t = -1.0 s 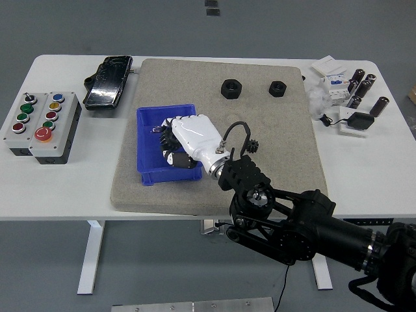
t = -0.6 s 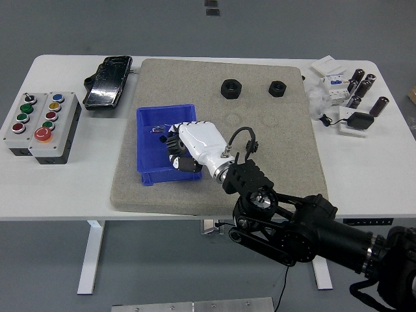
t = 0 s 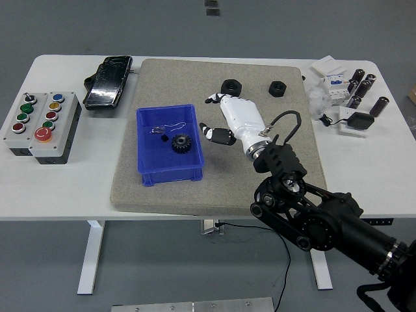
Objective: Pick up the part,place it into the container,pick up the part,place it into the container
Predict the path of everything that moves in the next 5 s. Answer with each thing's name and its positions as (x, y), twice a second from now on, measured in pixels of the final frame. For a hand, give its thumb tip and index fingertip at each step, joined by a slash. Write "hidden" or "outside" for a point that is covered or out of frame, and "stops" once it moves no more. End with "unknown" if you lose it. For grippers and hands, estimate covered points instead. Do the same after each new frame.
small black gear: hidden (252, 146) (252, 146) (251, 140) (207, 127) (174, 151) (173, 164) stops
white and black robot hand: (201, 125)/(206, 101) (240, 144)/(247, 125) (244, 151)/(248, 136) (245, 146)/(245, 135) (203, 136)/(200, 123) (178, 152)/(169, 132) (202, 132)/(201, 113) (262, 120)/(265, 109) (308, 137)/(300, 125) (305, 139)/(294, 128) (319, 133)/(306, 120)

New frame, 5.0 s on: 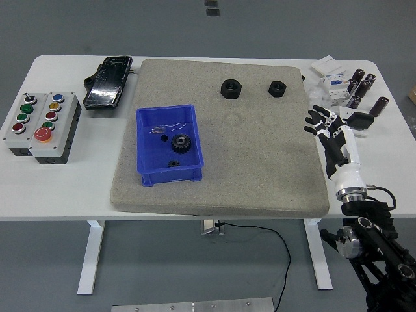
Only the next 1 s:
white and black robot hand: (319, 133)/(306, 120) (340, 125)/(326, 113) (369, 115)/(355, 103)

